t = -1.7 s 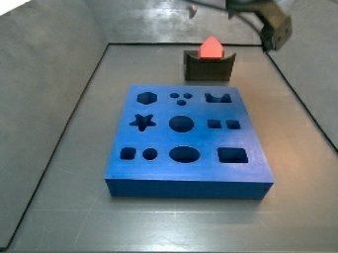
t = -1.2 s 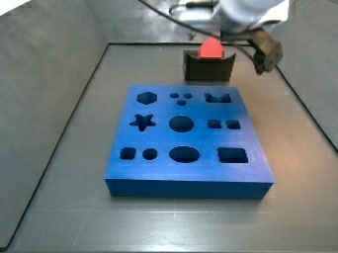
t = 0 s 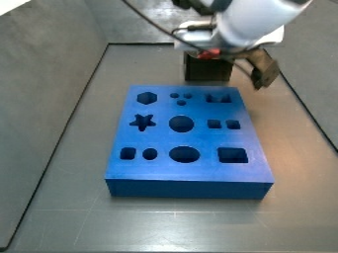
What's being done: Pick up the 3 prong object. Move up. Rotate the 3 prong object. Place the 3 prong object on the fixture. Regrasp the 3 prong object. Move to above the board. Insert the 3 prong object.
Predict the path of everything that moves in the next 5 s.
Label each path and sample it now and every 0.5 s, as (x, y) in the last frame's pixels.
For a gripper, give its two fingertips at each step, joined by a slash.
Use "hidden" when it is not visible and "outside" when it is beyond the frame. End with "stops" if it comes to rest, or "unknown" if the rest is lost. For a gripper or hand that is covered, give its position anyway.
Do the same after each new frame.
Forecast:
red three-prong object: (211, 48) (218, 27) (225, 8) (228, 0) hidden hidden hidden hidden hidden hidden hidden
gripper: (216, 54)/(203, 55) (226, 29)/(211, 31) (235, 5)/(218, 7) outside outside outside outside outside outside outside outside

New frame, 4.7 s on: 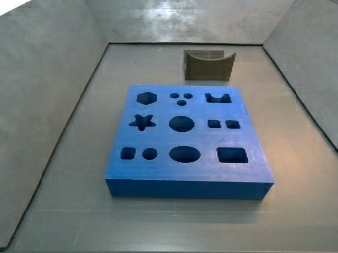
red three-prong object: hidden hidden (168, 0) (169, 10) (171, 31) (172, 43) (173, 51) (177, 60) (180, 67) (180, 69) (180, 72)
gripper: outside outside outside (186, 4)/outside (187, 30)/(166, 26) (187, 44)/(168, 40) (180, 55)/(166, 48) (183, 59)/(172, 51) (188, 68)/(178, 61) (189, 73)/(177, 65) (190, 72)/(177, 65)

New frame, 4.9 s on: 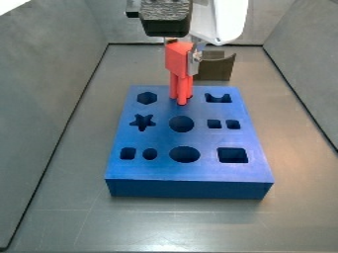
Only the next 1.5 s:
red three-prong object: (180, 71) (180, 75) (180, 79) (180, 82)
gripper: (190, 72)/(177, 65) (189, 72)/(177, 65) (190, 73)/(178, 66) (194, 89)/(172, 74)

